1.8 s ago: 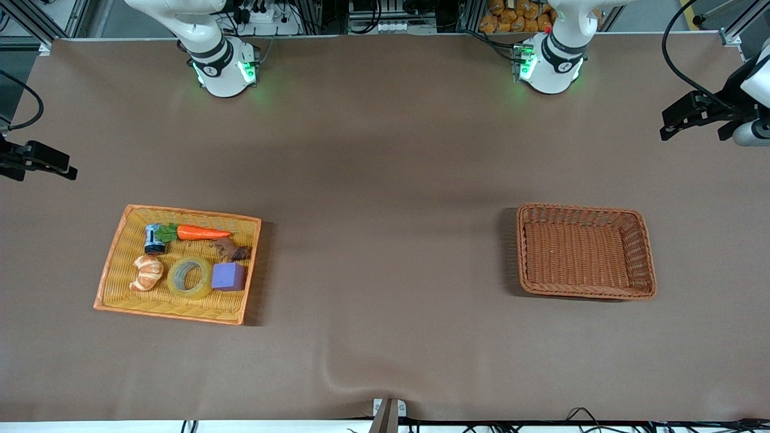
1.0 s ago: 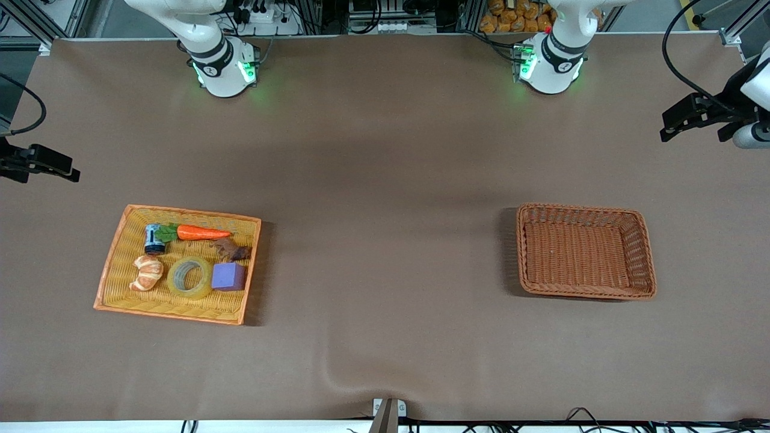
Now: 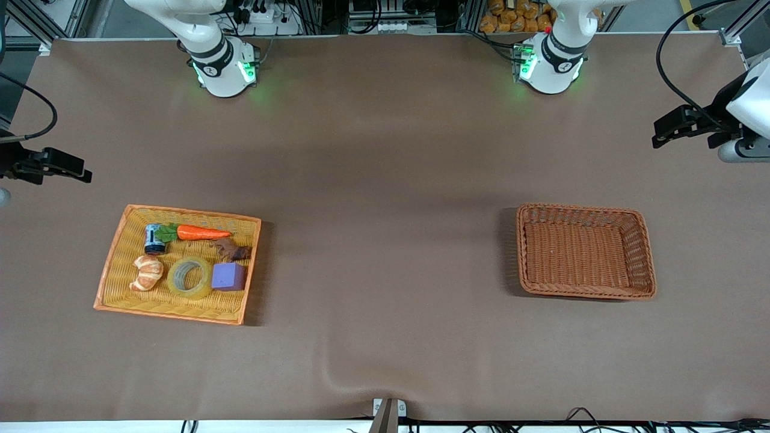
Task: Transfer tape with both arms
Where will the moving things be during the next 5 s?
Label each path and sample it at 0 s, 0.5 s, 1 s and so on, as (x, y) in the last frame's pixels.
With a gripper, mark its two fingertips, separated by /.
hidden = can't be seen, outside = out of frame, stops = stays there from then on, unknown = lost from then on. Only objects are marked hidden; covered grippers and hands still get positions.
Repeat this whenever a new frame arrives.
yellow tape roll: (190, 278) (190, 278) (190, 278) (190, 278) (190, 278) (191, 278) (205, 270) (237, 253) (309, 232) (382, 211) (393, 207)
robot's left gripper: (656, 145)/(707, 144) (647, 154)/(697, 154) (624, 186)/(670, 188) (606, 200)/(651, 203) (594, 210)/(637, 214) (593, 210)/(636, 215) (591, 211)/(635, 214) (591, 212)/(634, 214) (590, 214)/(632, 216) (586, 214)/(628, 217) (566, 213)/(608, 216)
robot's right gripper: (44, 180)/(89, 178) (87, 212)/(129, 208) (136, 250)/(173, 240) (169, 266)/(197, 247) (188, 273)/(207, 252) (203, 266)/(208, 259) (190, 266)/(196, 260) (238, 239)/(245, 233) (347, 214)/(354, 209) (398, 202)/(406, 199) (410, 204)/(422, 202)

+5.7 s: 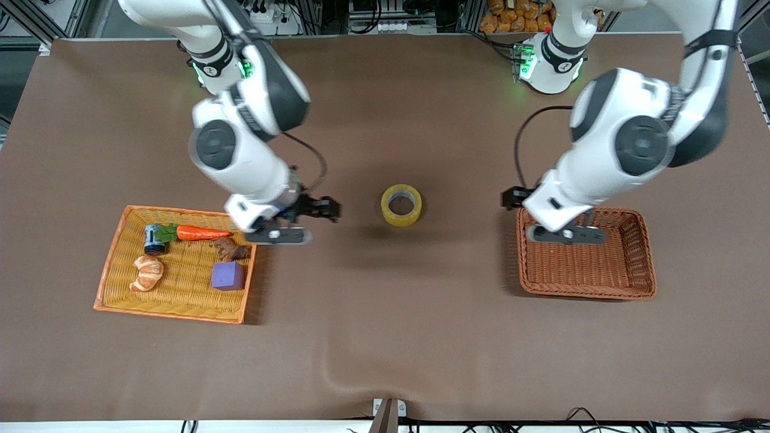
yellow tape roll: (401, 204) (401, 204) (401, 204) (401, 204) (401, 204) (404, 206) (409, 208) (473, 221) (555, 235) (582, 241) (580, 245)
robot's left gripper: (510, 207)/(551, 209) (456, 205)/(494, 203) (431, 206)/(466, 202) (406, 199)/(439, 195) (397, 196)/(426, 193) (407, 200)/(424, 198) (414, 202)/(422, 201) (504, 218)/(512, 217) (588, 235)/(596, 236) (593, 246)/(604, 248) (608, 240)/(648, 243)
robot's right gripper: (298, 219)/(334, 218) (148, 221)/(187, 221) (60, 185)/(104, 184) (45, 182)/(91, 180) (37, 177)/(83, 175) (42, 176)/(87, 173) stops

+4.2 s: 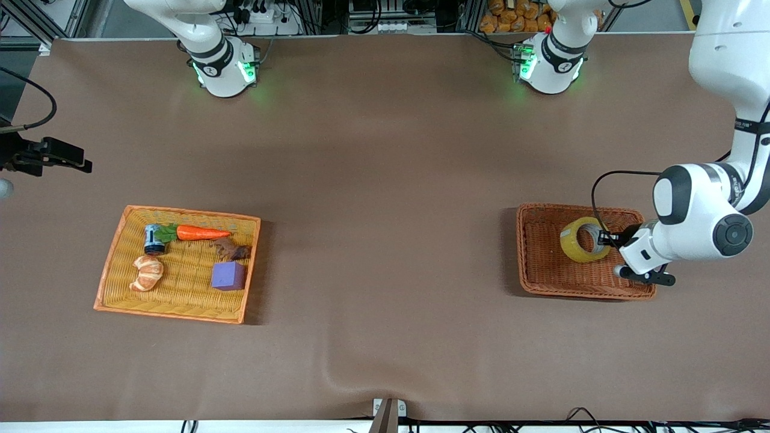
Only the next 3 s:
robot's left gripper: (600, 241)/(607, 243) (596, 249)/(617, 253) (625, 226)/(669, 230) (640, 182)/(693, 184) (644, 159)/(697, 160) (642, 153)/(696, 155) (643, 146)/(696, 148)

